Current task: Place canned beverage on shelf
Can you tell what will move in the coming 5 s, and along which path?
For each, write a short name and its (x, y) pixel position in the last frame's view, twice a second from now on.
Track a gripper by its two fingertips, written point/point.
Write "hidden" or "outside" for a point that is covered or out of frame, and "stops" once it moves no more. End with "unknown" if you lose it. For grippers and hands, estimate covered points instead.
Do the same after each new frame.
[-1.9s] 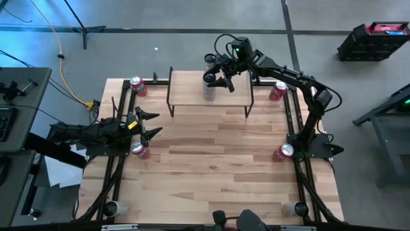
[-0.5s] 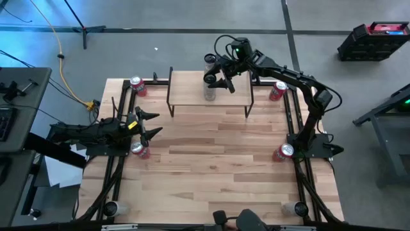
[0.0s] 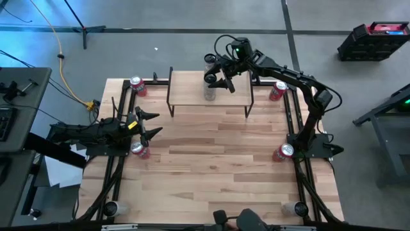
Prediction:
robot's right gripper: (208, 86)/(204, 76) (208, 86)/(204, 76) (207, 84)/(204, 74) (207, 85)/(204, 75) (209, 84)/(207, 73) (209, 78)/(207, 67) (221, 97)/(220, 85) (216, 100)/(216, 89) (217, 96)/(217, 85) (216, 94)/(217, 83) (216, 87)/(219, 75)

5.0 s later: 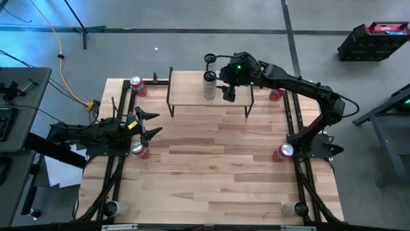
robot's right gripper: (216, 87)/(219, 75) (216, 85)/(219, 73) (215, 83)/(218, 72) (217, 83)/(220, 72) (223, 99)/(226, 87) (225, 113)/(230, 101) (242, 132)/(251, 124) (263, 96)/(275, 92) (270, 79)/(285, 80) (273, 79)/(284, 87) (280, 79)/(289, 89)

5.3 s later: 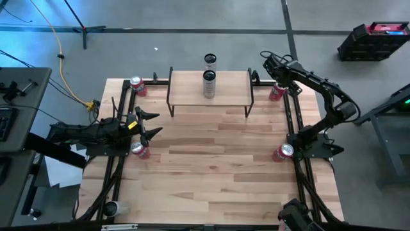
red soda can: (277, 91) (278, 92) (277, 91) (276, 91) (277, 93) (275, 97) (275, 102) (274, 101) (262, 80) (241, 66) (229, 69)
robot's right gripper: (281, 79)/(290, 89) (282, 80)/(291, 90) (278, 81)/(287, 90) (276, 82)/(283, 92) (275, 85)/(282, 93) (272, 89)/(281, 95) (275, 95)/(285, 101) (270, 100)/(281, 102) (266, 74)/(279, 73) (238, 65)/(247, 58) (225, 71)/(231, 62)

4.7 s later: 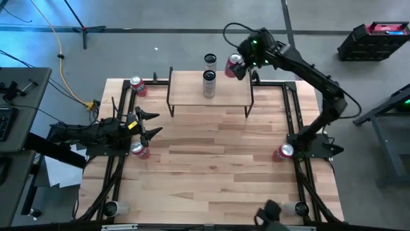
red soda can: (233, 65) (227, 71) stops
robot's right gripper: (230, 67)/(237, 59) (225, 71)/(230, 63) (224, 71)/(229, 62) (225, 69)/(230, 60) (224, 72)/(229, 63) stops

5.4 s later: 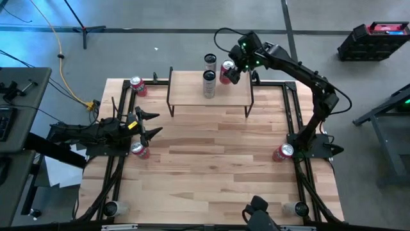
red soda can: (227, 72) (227, 70) (230, 74) (234, 67) (233, 68) (230, 71) (235, 72) (238, 73) (241, 68) stops
robot's right gripper: (224, 73)/(230, 64) (224, 72)/(229, 63) (227, 77)/(233, 67) (235, 73)/(242, 61) (230, 72)/(236, 63) (227, 72)/(234, 64) (232, 71)/(238, 62) (234, 72)/(240, 63) (238, 68)/(244, 61) stops

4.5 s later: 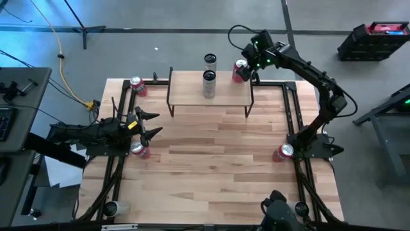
robot's right gripper: (237, 71)/(243, 64) (237, 70)/(244, 62) (238, 70)/(246, 62) (235, 71)/(244, 61) (239, 66)/(249, 55) (245, 62)/(255, 50) (251, 52)/(263, 44) (253, 57)/(264, 48) (251, 56)/(262, 48) (250, 58)/(260, 50) (261, 65)/(273, 56)

